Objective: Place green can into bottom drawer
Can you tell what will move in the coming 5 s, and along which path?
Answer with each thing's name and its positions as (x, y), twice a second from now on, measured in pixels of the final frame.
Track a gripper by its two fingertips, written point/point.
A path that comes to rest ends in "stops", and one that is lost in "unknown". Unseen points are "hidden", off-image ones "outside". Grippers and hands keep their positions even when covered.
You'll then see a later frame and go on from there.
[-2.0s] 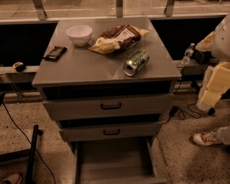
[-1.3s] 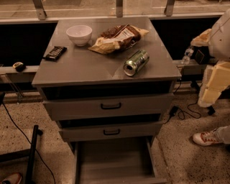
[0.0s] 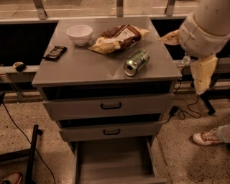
green soda can: (137, 63) (137, 63) (137, 63) (137, 63) (137, 63) (137, 63) (137, 63) (137, 63) (141, 59) (165, 60) (168, 67)
robot gripper: (158, 40)/(200, 94) (150, 44)/(199, 87) (147, 45)/(199, 84) (141, 45)/(190, 78) (131, 45)/(176, 71) (120, 50)/(162, 70) (116, 58)/(149, 73) (123, 64)/(145, 75) (127, 60)/(148, 70) (151, 55)/(168, 73) (155, 61)/(169, 81)

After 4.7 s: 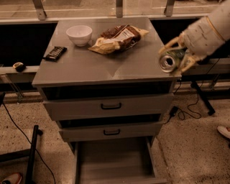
green soda can: (172, 60) (166, 71) (159, 81) (151, 99) (139, 132) (139, 133) (141, 135) (138, 147) (135, 151) (131, 154) (126, 157)
robot gripper: (159, 53)/(174, 74) (153, 65)/(167, 85) (148, 76)/(159, 95) (141, 93)/(149, 111) (133, 121)/(134, 138) (133, 124)/(134, 140) (135, 128)/(136, 143) (133, 139)/(134, 153) (129, 143)/(131, 157) (126, 147)/(126, 160) (122, 150)/(122, 163)

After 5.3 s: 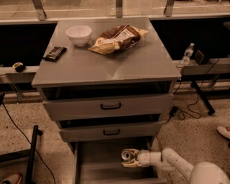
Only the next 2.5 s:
green soda can: (126, 159) (126, 161) (125, 163) (137, 169) (140, 164) (141, 161)
robot gripper: (122, 152)/(122, 164) (122, 153)/(121, 166) (123, 153)/(121, 170) (126, 147)/(125, 176) (130, 146)/(128, 177) (133, 146)/(131, 177)

